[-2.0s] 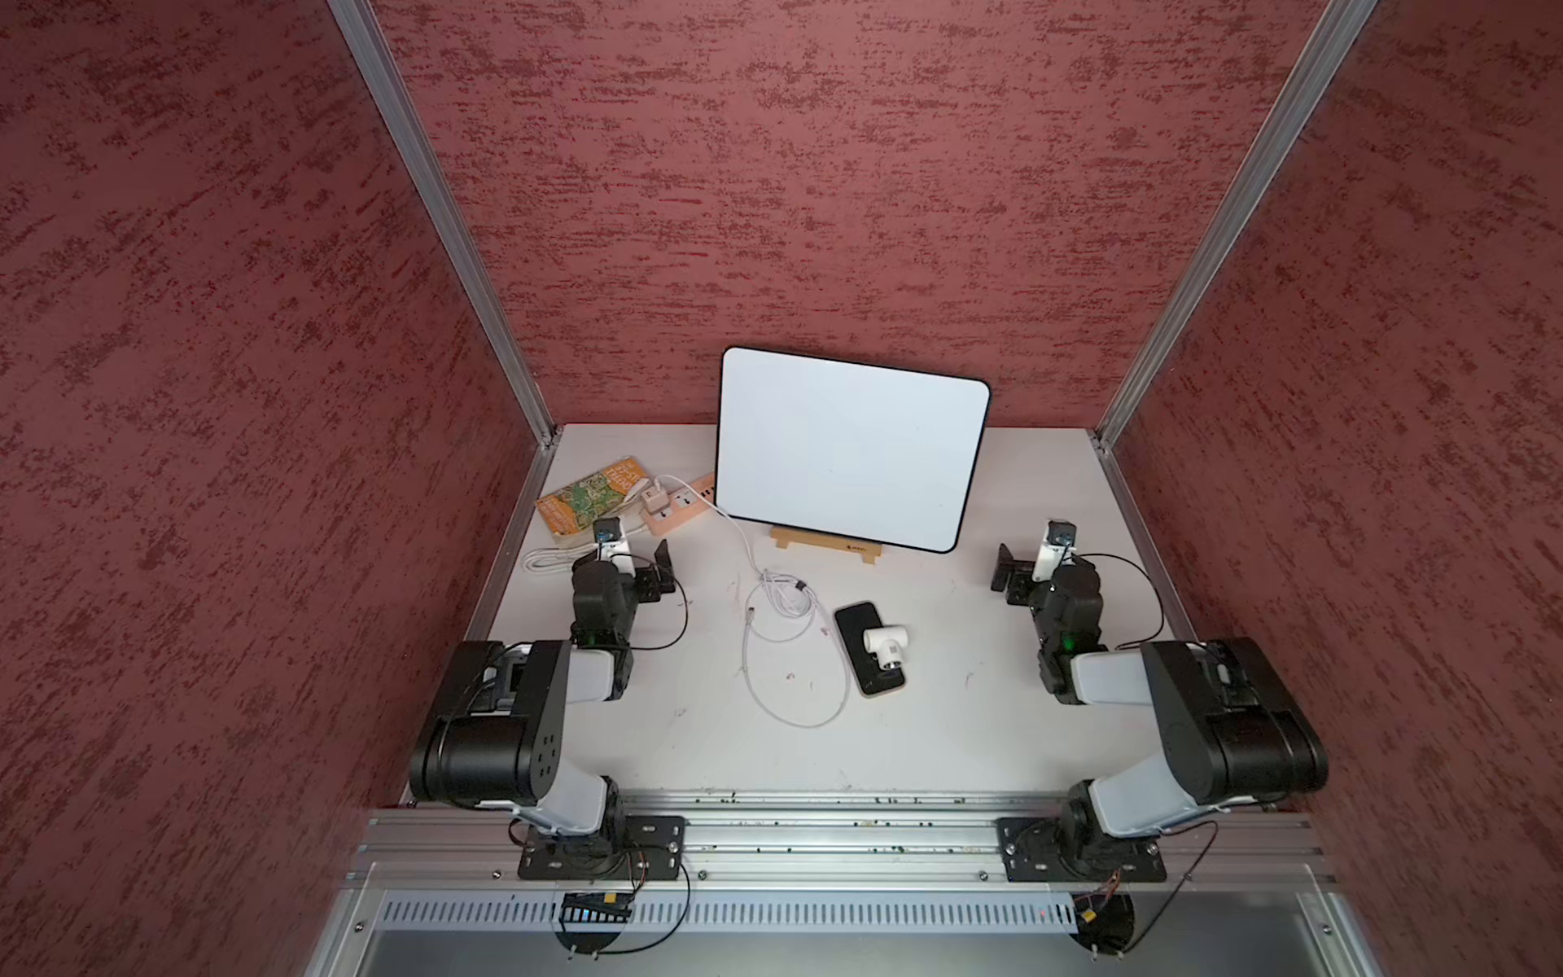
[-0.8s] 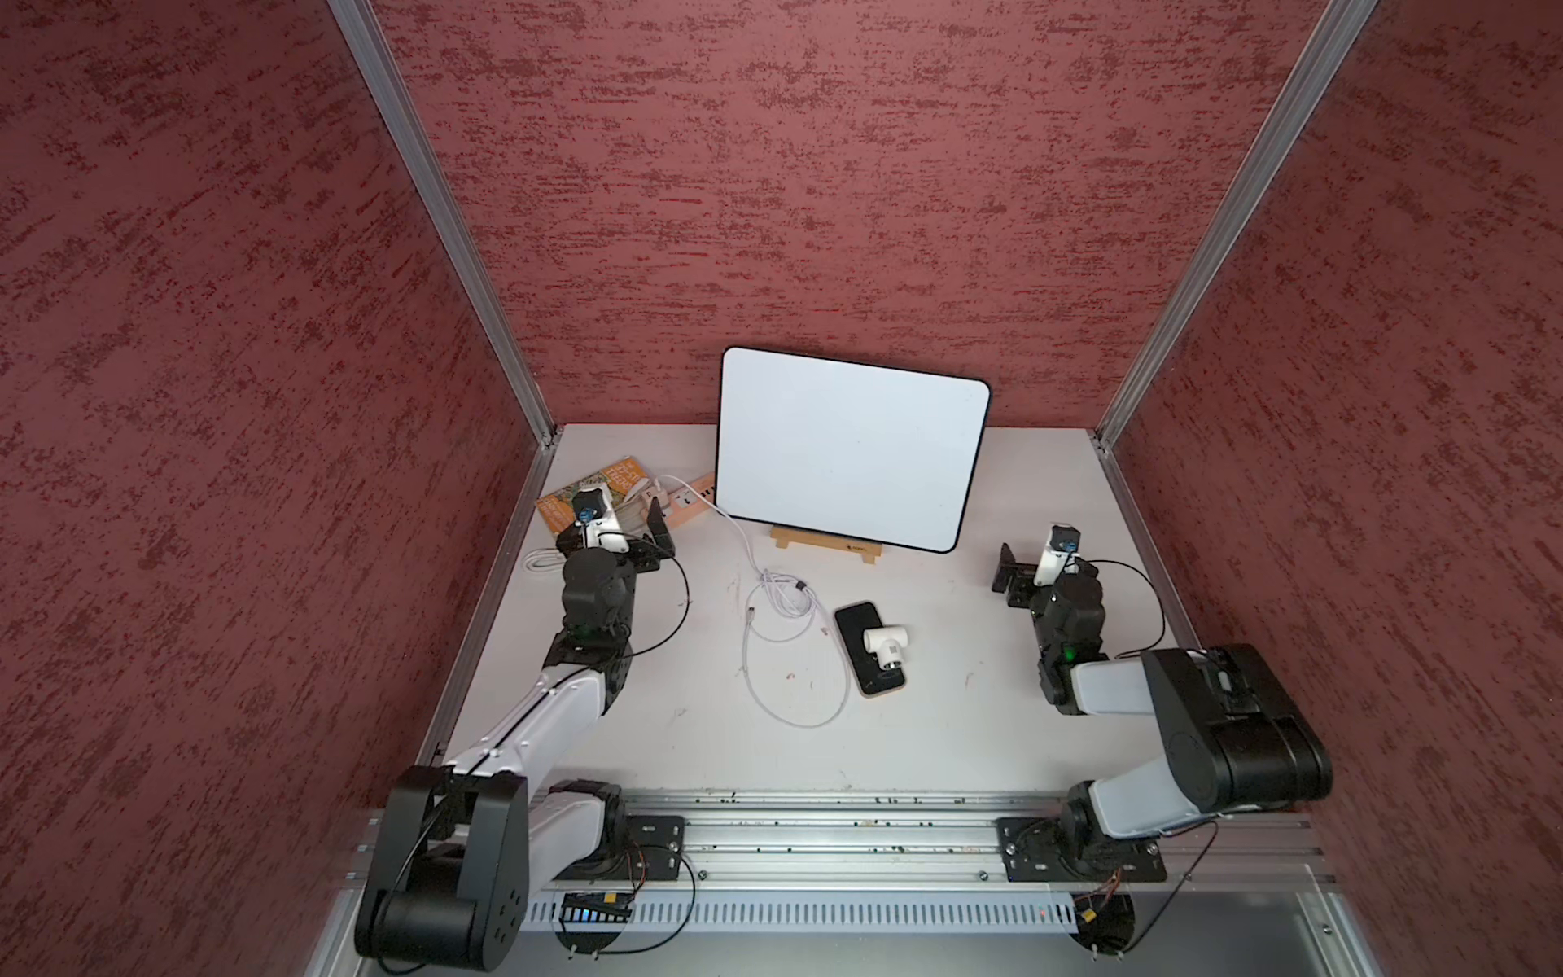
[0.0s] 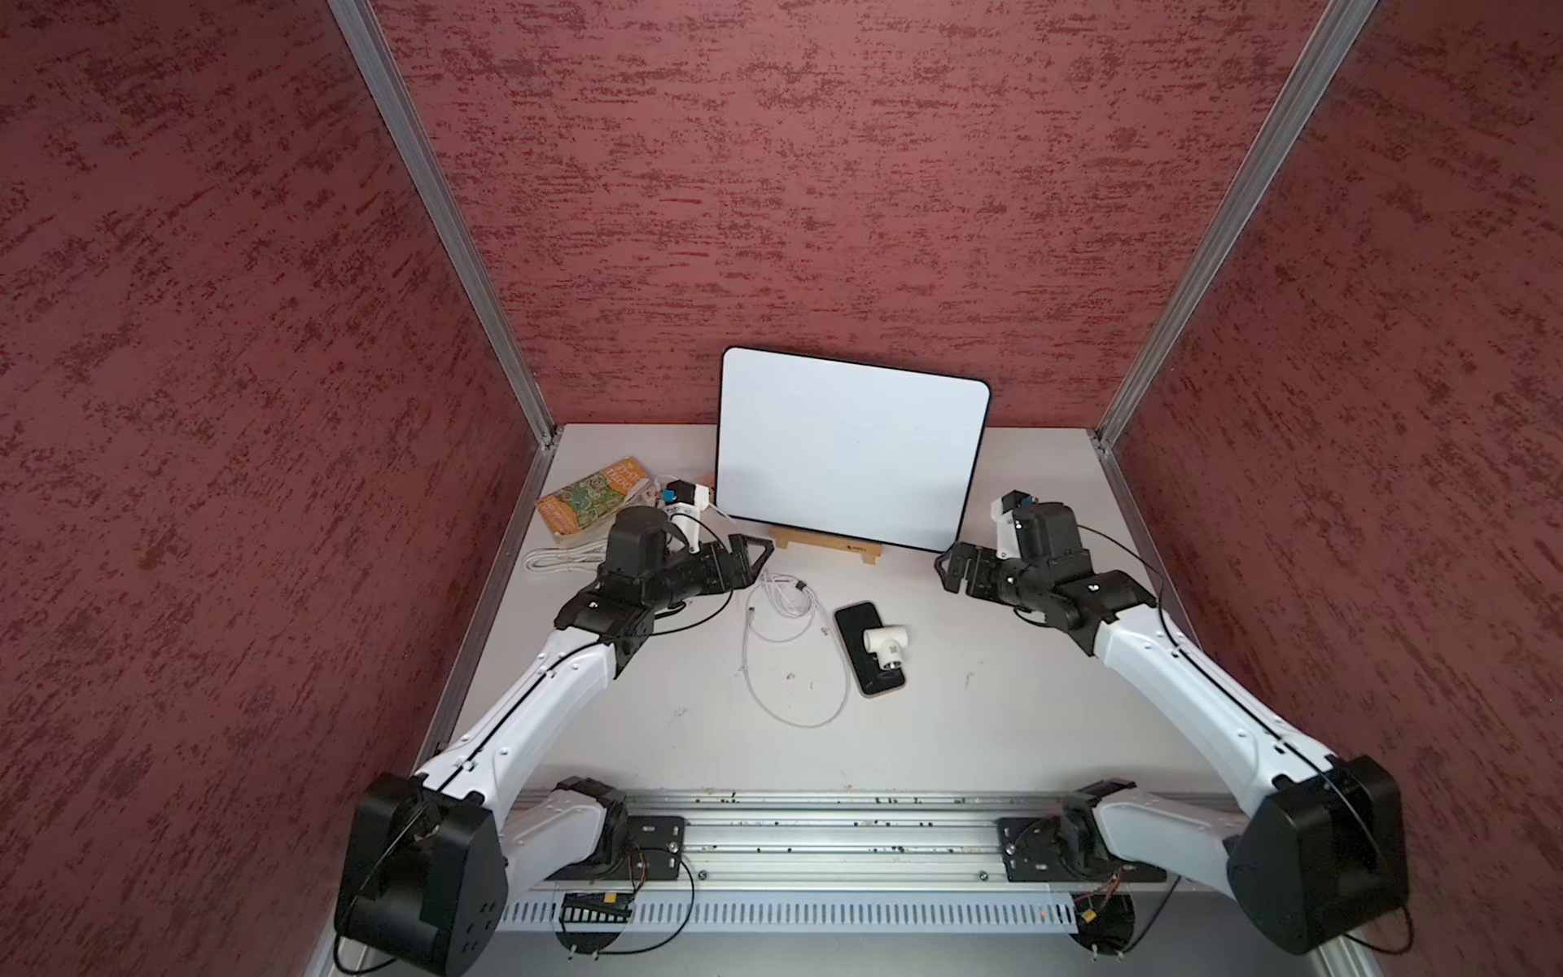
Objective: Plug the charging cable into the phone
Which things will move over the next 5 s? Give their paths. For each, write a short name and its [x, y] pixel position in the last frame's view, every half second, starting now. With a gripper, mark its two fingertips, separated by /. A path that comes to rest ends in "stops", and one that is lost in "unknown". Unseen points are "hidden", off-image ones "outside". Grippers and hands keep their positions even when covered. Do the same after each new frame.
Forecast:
small white gadget: [887, 645] [887, 645] [887, 645] [887, 645] [906, 636] [955, 615] [1004, 593] stops
robot's left gripper: [727, 552]/[771, 546] [772, 625]/[813, 620] [771, 636]/[813, 631] [772, 638]/[814, 632] [772, 640]/[815, 634] [774, 637]/[816, 631] [777, 632]/[819, 625] [777, 633]/[819, 626] [777, 634]/[819, 627] [776, 635]/[818, 627] [762, 632]/[805, 618]
robot's right gripper: [935, 563]/[989, 575] [868, 648]/[923, 644] [858, 654]/[914, 646] [857, 648]/[910, 641] [865, 641]/[902, 636] [896, 611]/[935, 609] [995, 571]/[1032, 586] [1003, 582]/[1039, 598] [1000, 580]/[1035, 597] [993, 574]/[1047, 599] [907, 581]/[962, 582]

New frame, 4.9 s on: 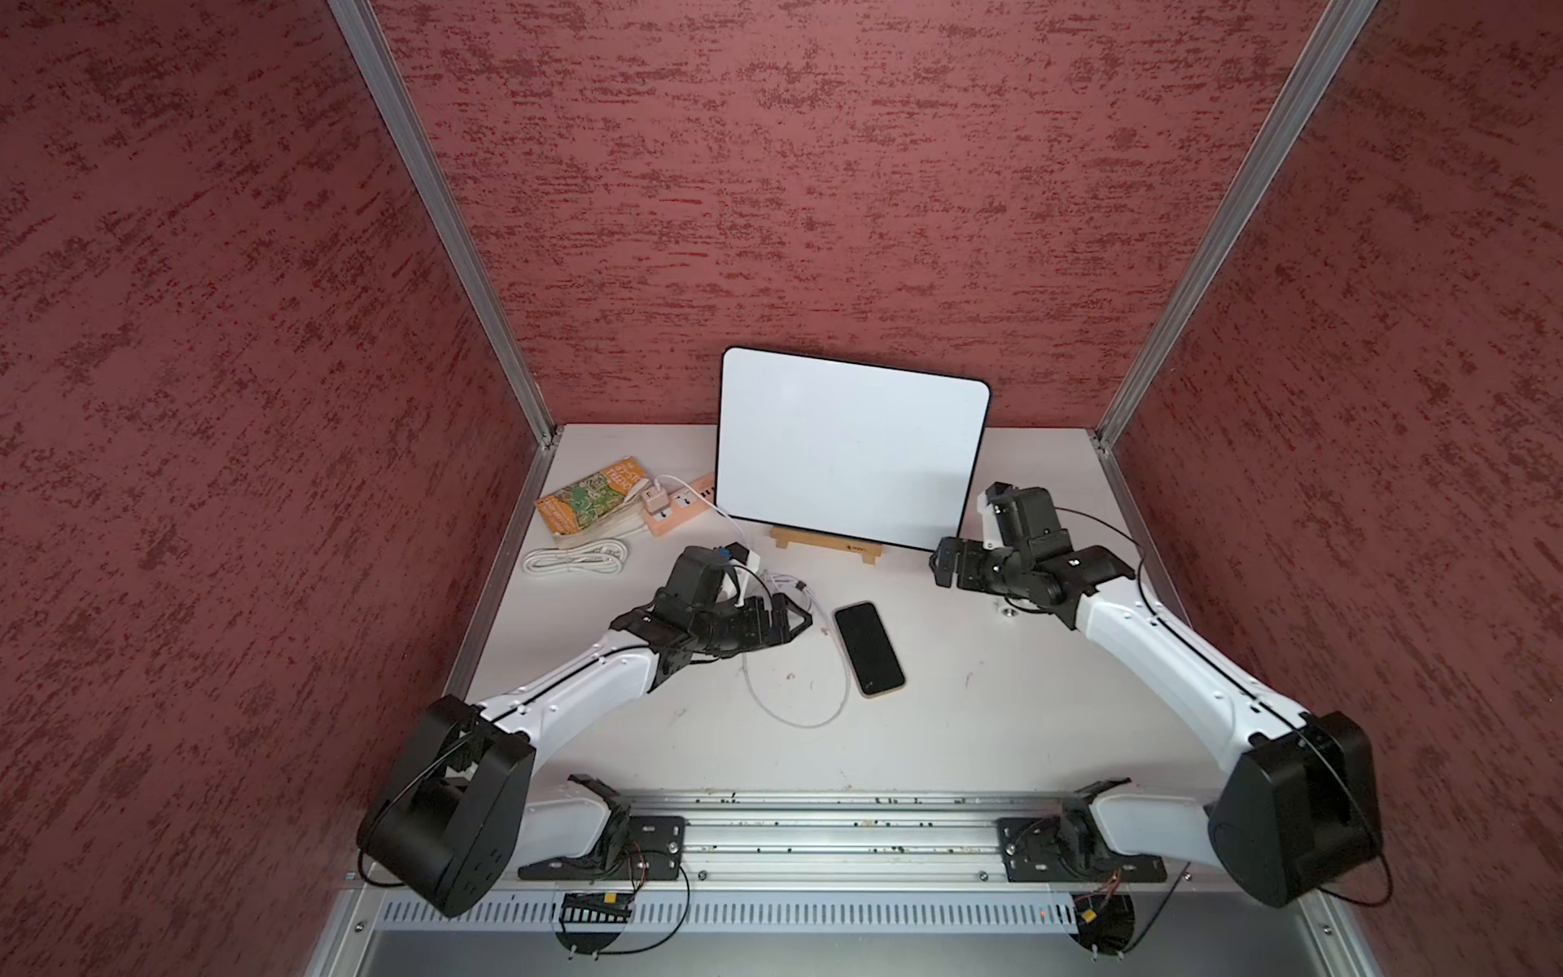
robot's left gripper: [767, 632]/[811, 620] [727, 625]/[771, 606] [683, 635]/[725, 606] [661, 639]/[703, 605] [663, 642]/[703, 608] [665, 638]/[704, 604] [731, 598]/[739, 579] [769, 582]/[776, 573] [762, 592]/[773, 580] [764, 579]/[767, 574] [764, 576]/[765, 575]
robot's right gripper: [931, 562]/[988, 569] [827, 638]/[874, 619] [754, 673]/[795, 653] [720, 671]/[755, 657] [739, 655]/[762, 647] [763, 652]/[765, 651] [786, 614]/[788, 613] [785, 619]/[786, 617] [787, 621]/[788, 619] [783, 629]/[784, 627] [774, 635]/[788, 621]

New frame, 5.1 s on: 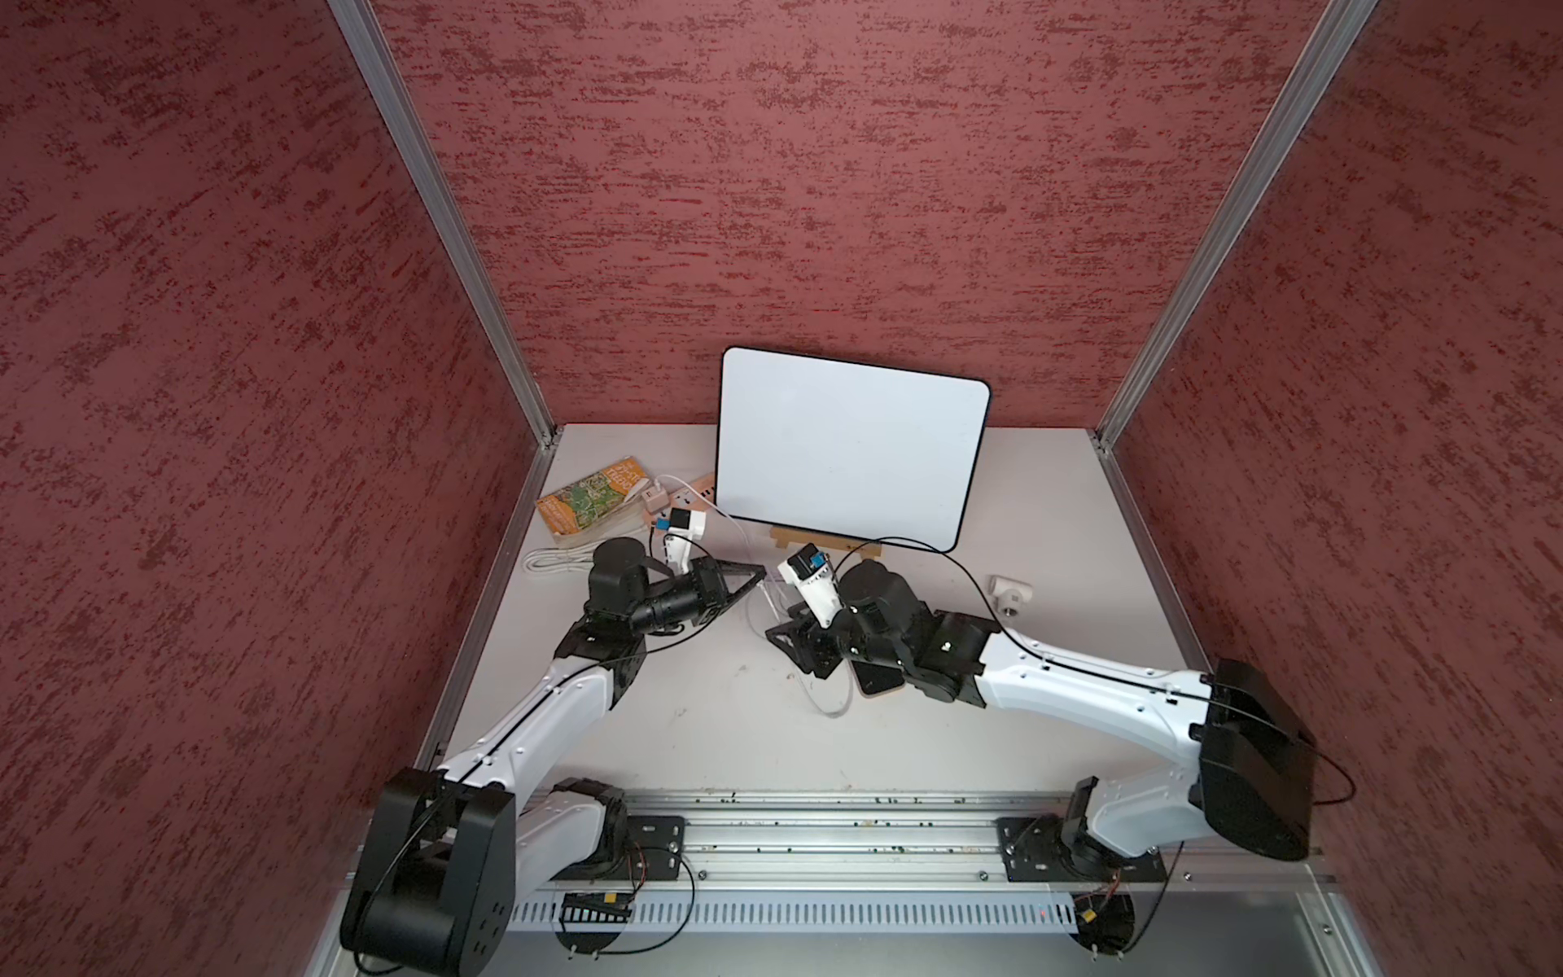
white charging cable: [784, 606] [781, 603] [781, 603] [781, 602] [781, 601] [797, 575] [813, 550] [822, 556] [827, 565] [830, 573] [832, 578]
robot's left gripper: [763, 573]/[764, 571] [759, 563]/[761, 563] [763, 570]/[765, 570] [761, 566]/[764, 566] [753, 569]/[767, 566] [770, 608]/[797, 608] [814, 657]/[860, 658] [844, 636]/[898, 639] [844, 634]/[902, 637] [825, 645]/[884, 638] [835, 637]/[893, 620]
robot's right gripper: [768, 634]/[790, 613] [753, 603]/[775, 584] [758, 589]/[776, 575] [759, 583]/[763, 579] [768, 571]/[772, 569] [812, 455]/[817, 454] [902, 403]/[906, 402] [918, 448]/[922, 447] [937, 485]/[942, 485] [938, 504]/[942, 503] [939, 516]/[943, 515]

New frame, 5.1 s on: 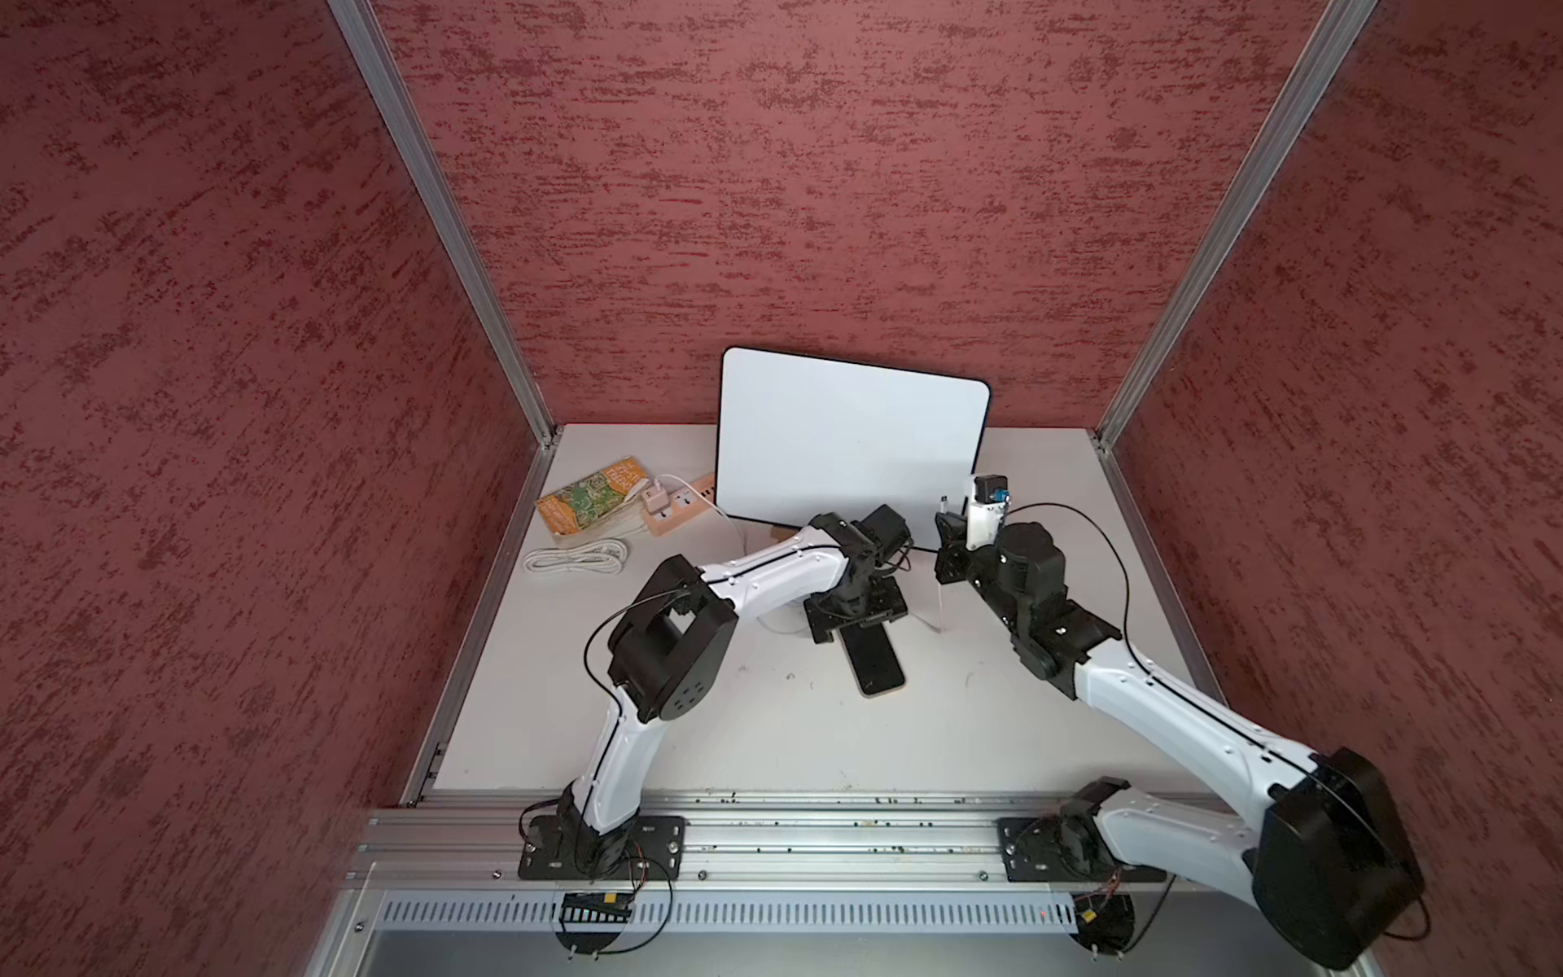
black phone: [869, 647] [869, 647] [869, 647] [868, 648] [865, 649] [862, 650] [849, 645] [832, 633] [798, 620] [751, 617] [744, 617]
white charging cable: [833, 579] [833, 581] [834, 583] [835, 584] [835, 586] [835, 586] [834, 585] [830, 584] [821, 587] [808, 596] [795, 606]
robot's left gripper: [834, 638]/[890, 620] [835, 645]/[890, 624] [830, 644]/[883, 623] [830, 644]/[882, 622] [831, 645]/[878, 626] [832, 649]/[873, 629] [830, 643]/[869, 617] [801, 628]/[842, 604] [765, 612]/[804, 583] [721, 624]/[753, 586] [716, 626]/[747, 586]
robot's right gripper: [940, 516]/[944, 515] [949, 520]/[953, 520] [950, 521]/[955, 521] [950, 526]/[954, 525] [951, 529]/[956, 528] [952, 530]/[956, 529] [938, 533]/[942, 533] [929, 531]/[933, 530] [889, 551]/[893, 549] [835, 619]/[837, 616] [806, 673]/[809, 668]

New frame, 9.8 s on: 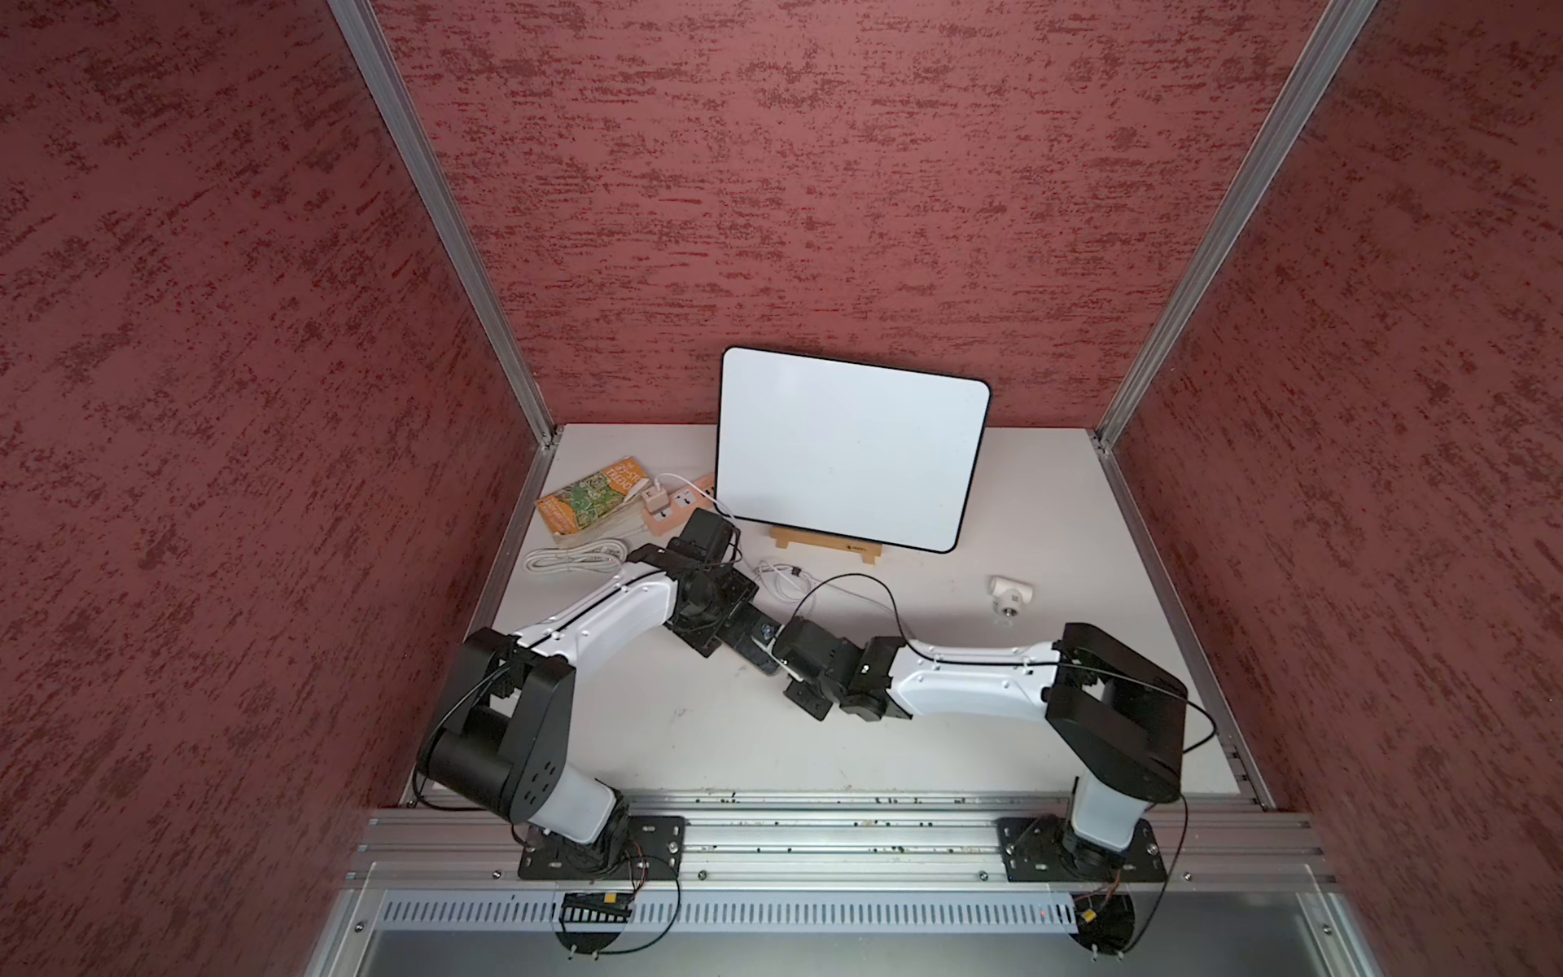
black phone: [750, 635] [754, 625] [759, 615] [746, 614] [730, 615] [714, 615] [716, 625] [728, 623] stops
robot's left gripper: [721, 641]/[751, 601] [730, 639]/[758, 597] [728, 621]/[758, 579] [716, 623]/[750, 585] [691, 628]/[726, 591] [677, 617]/[714, 587] [683, 627]/[720, 599] [699, 627]/[735, 600] stops
robot's right gripper: [797, 672]/[799, 668] [774, 674]/[814, 623] [805, 617]/[857, 582] [825, 613]/[880, 585] [827, 615]/[881, 588] [827, 616]/[882, 590] [831, 622]/[884, 595] stops

